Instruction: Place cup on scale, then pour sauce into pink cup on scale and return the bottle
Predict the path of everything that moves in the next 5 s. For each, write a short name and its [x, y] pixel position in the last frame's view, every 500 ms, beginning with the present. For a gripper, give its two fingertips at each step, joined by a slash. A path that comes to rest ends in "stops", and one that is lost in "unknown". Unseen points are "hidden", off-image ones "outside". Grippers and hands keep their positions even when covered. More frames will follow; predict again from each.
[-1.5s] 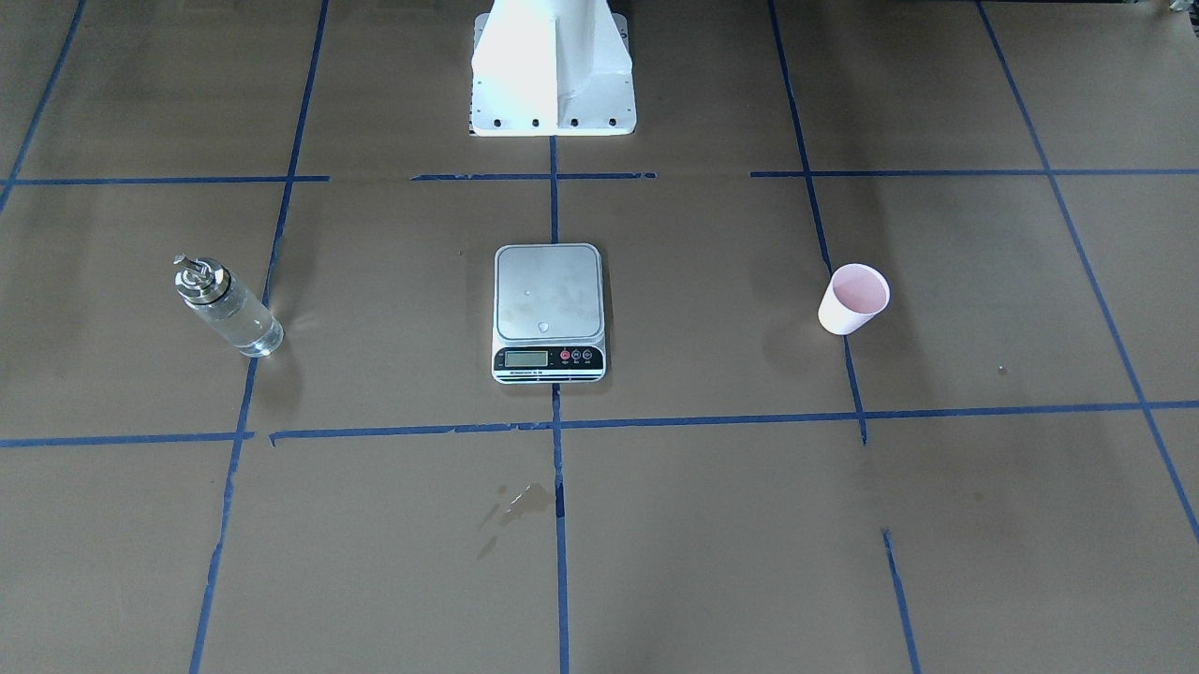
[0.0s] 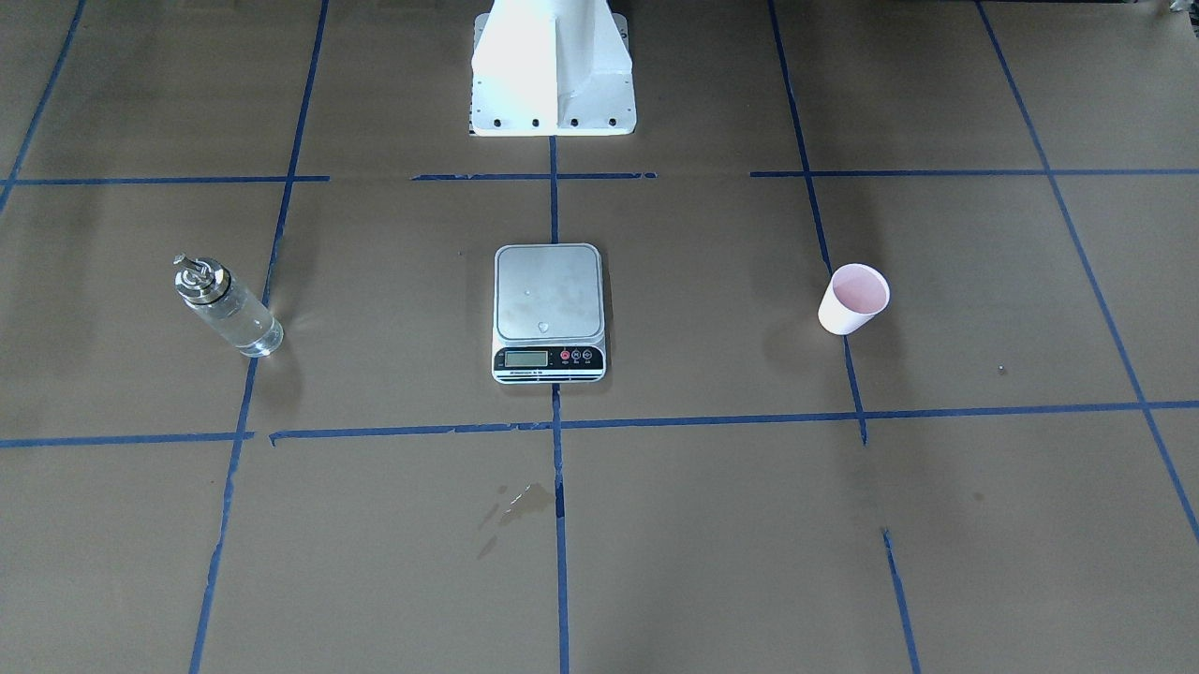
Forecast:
pink cup: [854, 300] [854, 300] [854, 300] [854, 300] [854, 300] [850, 298] [844, 296] [756, 293] [647, 290] [603, 287] [558, 284]
robot's left gripper: outside outside [1182, 296]/[1101, 264] [1007, 300]/[942, 285] [909, 296]/[866, 291] [893, 299]/[869, 298] [875, 297]/[874, 297] [836, 295]/[834, 295] [671, 291]/[669, 291] [577, 288]/[575, 288] [569, 284]/[567, 284]

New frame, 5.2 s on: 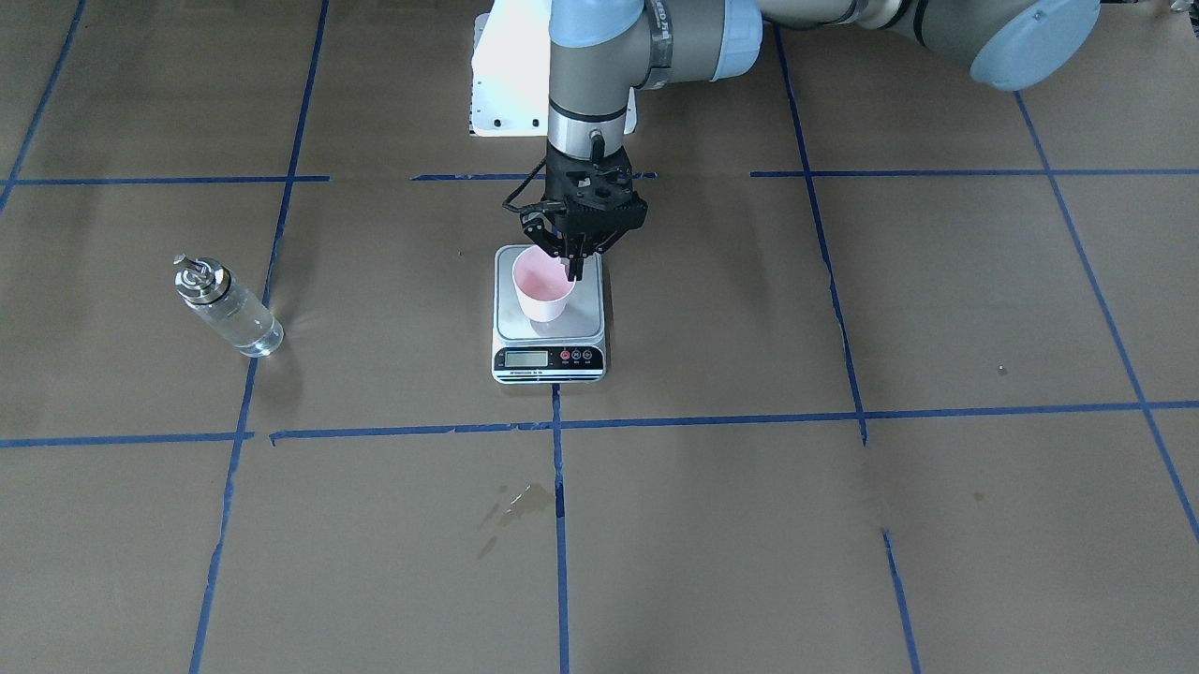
robot's left gripper: [572, 284]/[570, 284] [575, 281]/[573, 281] [573, 279]/[571, 279] [579, 280]/[568, 281] [598, 269]/[557, 271] [684, 259]/[609, 255] [856, 301]/[769, 288] [1071, 314]/[977, 308] outside/[1195, 273] outside outside
robot's right gripper: outside outside outside outside outside outside outside outside [90, 145]/[17, 164] [186, 163]/[115, 174] [278, 197]/[210, 203]

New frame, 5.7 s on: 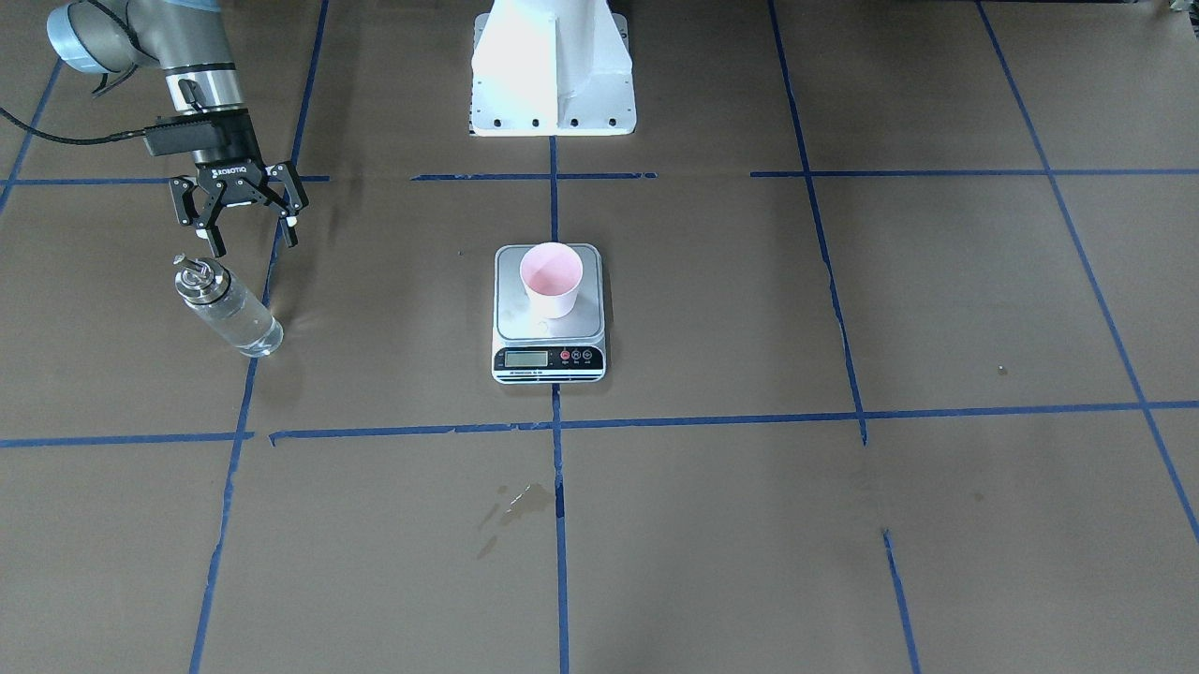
clear glass bottle with metal spout: [229, 309] [229, 309] [229, 309] [229, 309] [229, 309] [233, 306] [262, 297] [290, 288] [322, 279] [362, 268] [394, 263]
robot's right gripper: [292, 244]/[226, 254] [283, 263]/[214, 272] [280, 286]/[208, 294] [275, 303]/[203, 310] [272, 311]/[202, 317] [262, 315]/[211, 321] [264, 308]/[207, 314] [306, 303]/[245, 308] [357, 303]/[294, 302] [387, 294]/[329, 290] [412, 275]/[368, 266]

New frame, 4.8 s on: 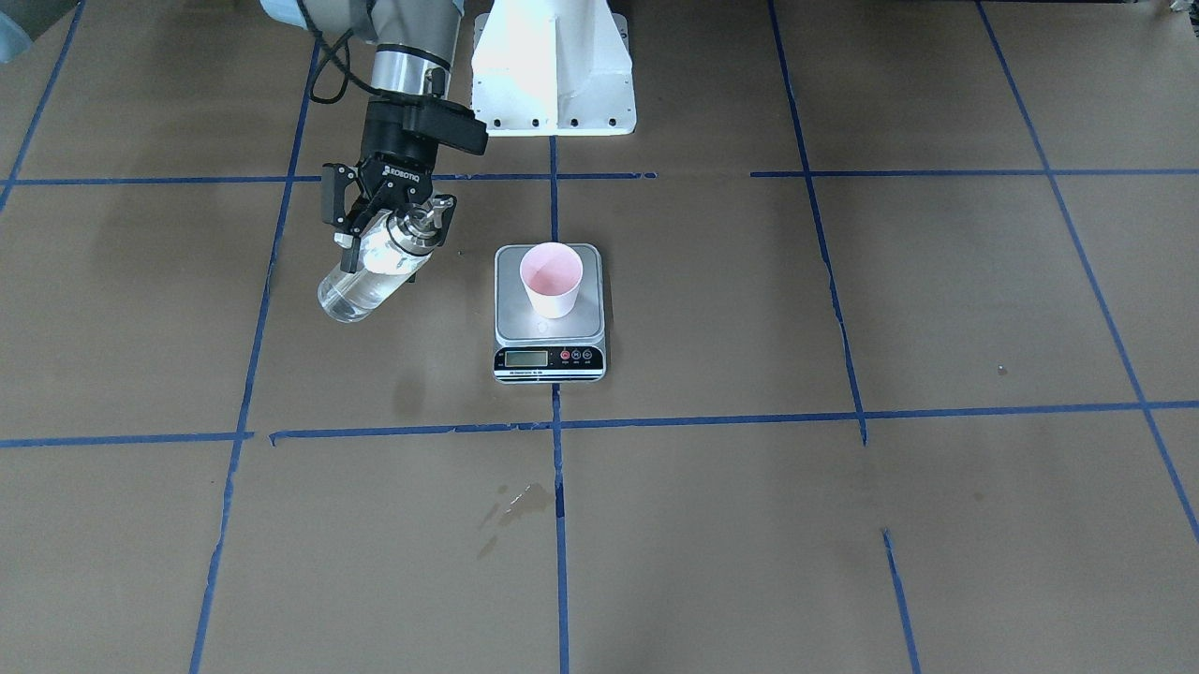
clear glass bottle with metal spout: [382, 262] [404, 266] [412, 278] [408, 286] [410, 285] [410, 285] [410, 285] [410, 284] [410, 284] [410, 283] [417, 265]
robot's right gripper: [404, 280]/[353, 274] [424, 282]/[386, 273] [423, 291]/[397, 282] [417, 301]/[404, 289] [415, 299]/[412, 285] [414, 299]/[413, 285] [414, 299]/[414, 285] [414, 299]/[413, 285] [413, 300]/[413, 285] [413, 299]/[412, 285] [416, 280]/[405, 266]

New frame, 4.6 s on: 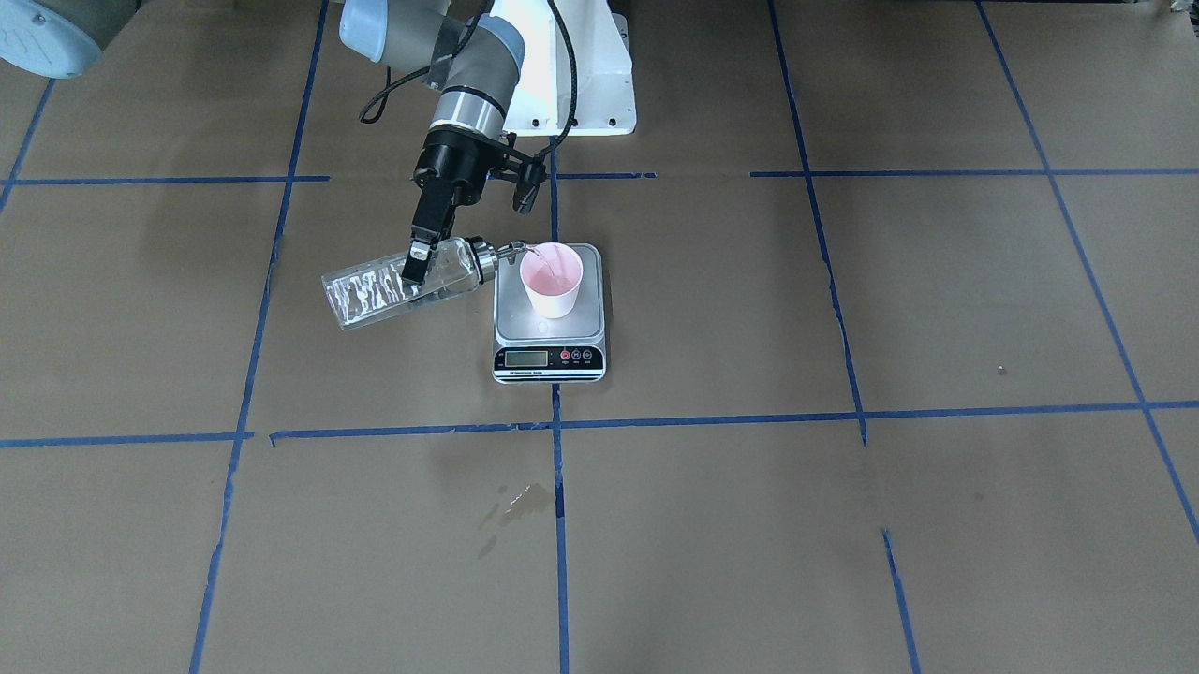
clear glass bottle with metal spout: [410, 283] [419, 259] [423, 240] [392, 245] [356, 253] [314, 268] [262, 292] stops
robot's right gripper: [414, 298]/[412, 283] [422, 273]/[403, 259] [444, 254]/[404, 245] [446, 250]/[391, 250] [401, 262]/[344, 271] [349, 274]/[296, 282] [297, 303]/[245, 304] stops

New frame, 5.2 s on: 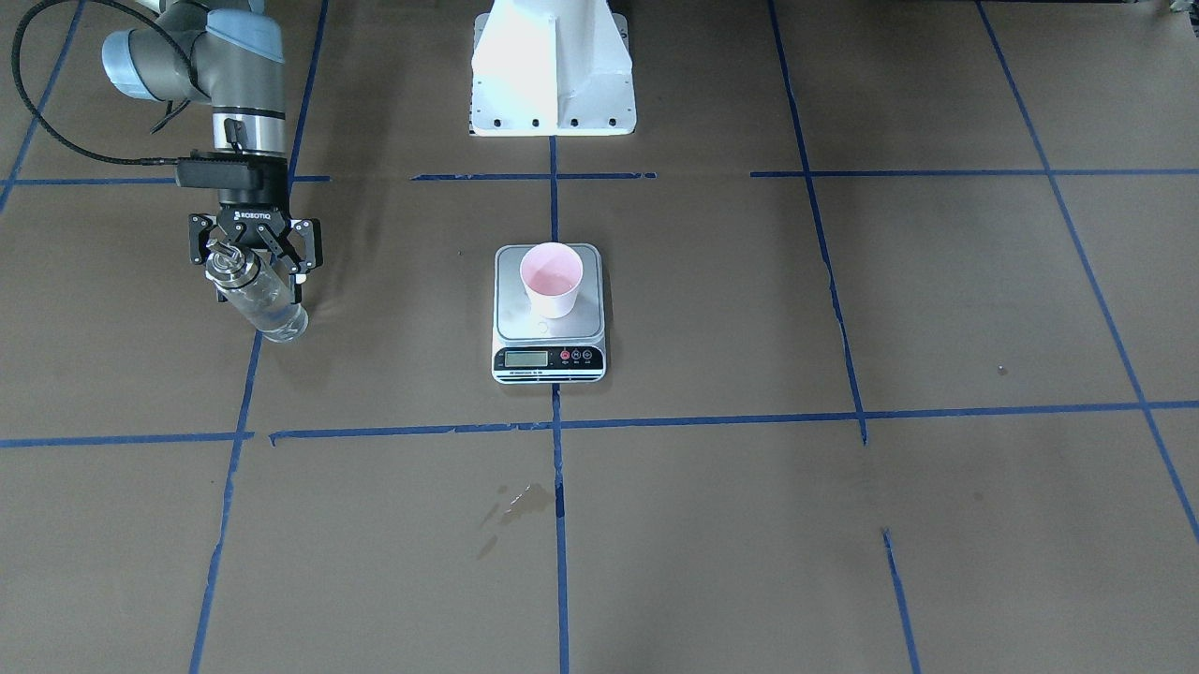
robot's right gripper: [291, 304]/[236, 303] [299, 299]/[227, 297] [301, 286]/[231, 285] [304, 259]/[235, 262] [269, 238]/[201, 246] [144, 275]/[70, 289] outside outside outside outside outside

